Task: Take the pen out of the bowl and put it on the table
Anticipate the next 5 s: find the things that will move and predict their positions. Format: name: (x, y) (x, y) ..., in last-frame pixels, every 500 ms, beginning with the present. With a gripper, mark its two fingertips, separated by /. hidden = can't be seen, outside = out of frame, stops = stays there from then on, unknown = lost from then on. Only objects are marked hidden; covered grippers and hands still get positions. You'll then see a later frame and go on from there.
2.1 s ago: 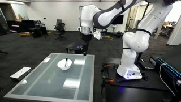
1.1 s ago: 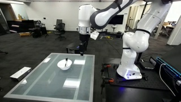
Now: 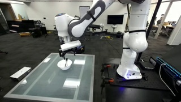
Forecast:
gripper: (74, 55)/(65, 59) (72, 56)/(63, 58) (72, 57)/(63, 58) (72, 59)/(63, 59) (72, 59)/(64, 58) (73, 60)/(65, 60) (71, 60)/(65, 59) (70, 60)/(64, 59) (69, 60)/(64, 60) (68, 61)/(63, 61) (68, 62)/(64, 62)

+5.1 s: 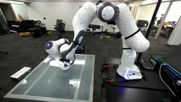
black and white marker pen: (66, 62) (66, 62) (66, 62) (64, 60) (61, 58) (55, 59) (51, 62) (53, 70) (54, 76) (55, 80) (55, 83)
gripper: (68, 62)/(64, 62) (68, 63)/(65, 62) (66, 62)/(65, 62) (66, 60)/(64, 60) (63, 56)/(62, 55) (58, 53)/(56, 53) (51, 58)/(49, 58) (51, 67)/(49, 67) (54, 74)/(51, 75) (54, 78)/(52, 79) (54, 81)/(52, 82)

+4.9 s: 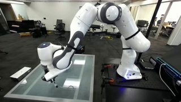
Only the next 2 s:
gripper: (54, 80)/(52, 82) (55, 80)/(50, 83) (56, 70)/(46, 75) (58, 63)/(48, 67) (59, 61)/(49, 65)

